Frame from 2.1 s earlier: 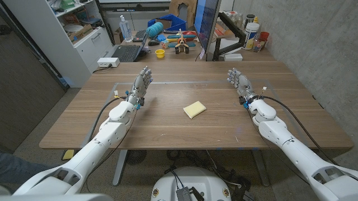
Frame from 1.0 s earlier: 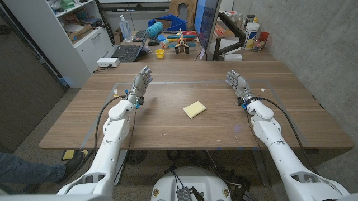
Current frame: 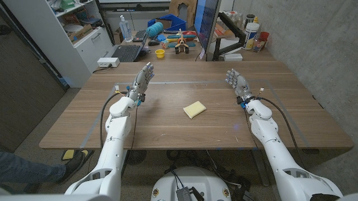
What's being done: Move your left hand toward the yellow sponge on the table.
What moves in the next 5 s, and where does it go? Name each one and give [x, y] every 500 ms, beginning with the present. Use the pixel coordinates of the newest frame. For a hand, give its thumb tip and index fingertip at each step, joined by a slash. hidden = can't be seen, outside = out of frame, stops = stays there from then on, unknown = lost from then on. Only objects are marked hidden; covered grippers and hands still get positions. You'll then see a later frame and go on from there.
left robot hand: [153, 66]/[150, 63] [154, 65]/[152, 61] [156, 64]/[154, 61] [158, 63]/[156, 60] [160, 64]/[159, 60] [162, 64]/[162, 61] [163, 65]/[165, 61] [165, 67]/[168, 62] [167, 69]/[172, 64] [170, 71]/[176, 66] [172, 74]/[179, 67]
right robot hand: [234, 74]/[232, 69] [234, 73]/[233, 69] [236, 73]/[234, 68] [237, 73]/[235, 68] [238, 72]/[236, 67] [238, 72]/[236, 67] [239, 71]/[237, 66] [241, 70]/[239, 65] stops

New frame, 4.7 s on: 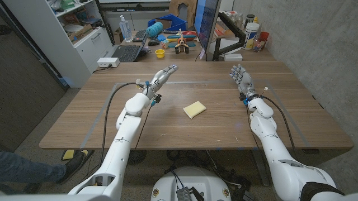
left robot hand: [171, 73]/[177, 66] [174, 74]/[181, 68] [177, 76]/[184, 69] [179, 76]/[186, 70] [184, 75]/[189, 71] [190, 77]/[192, 71] [195, 79]/[195, 73] [198, 82]/[197, 76] [200, 85]/[199, 78] [202, 87]/[201, 80] [204, 91]/[201, 84]

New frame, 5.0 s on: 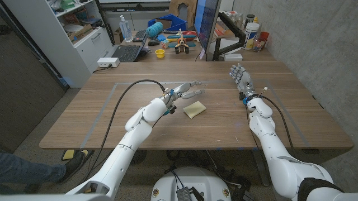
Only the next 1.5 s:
left robot hand: [204, 91]/[201, 84] [204, 94]/[203, 85] [204, 98]/[204, 88] [204, 100]/[205, 90]

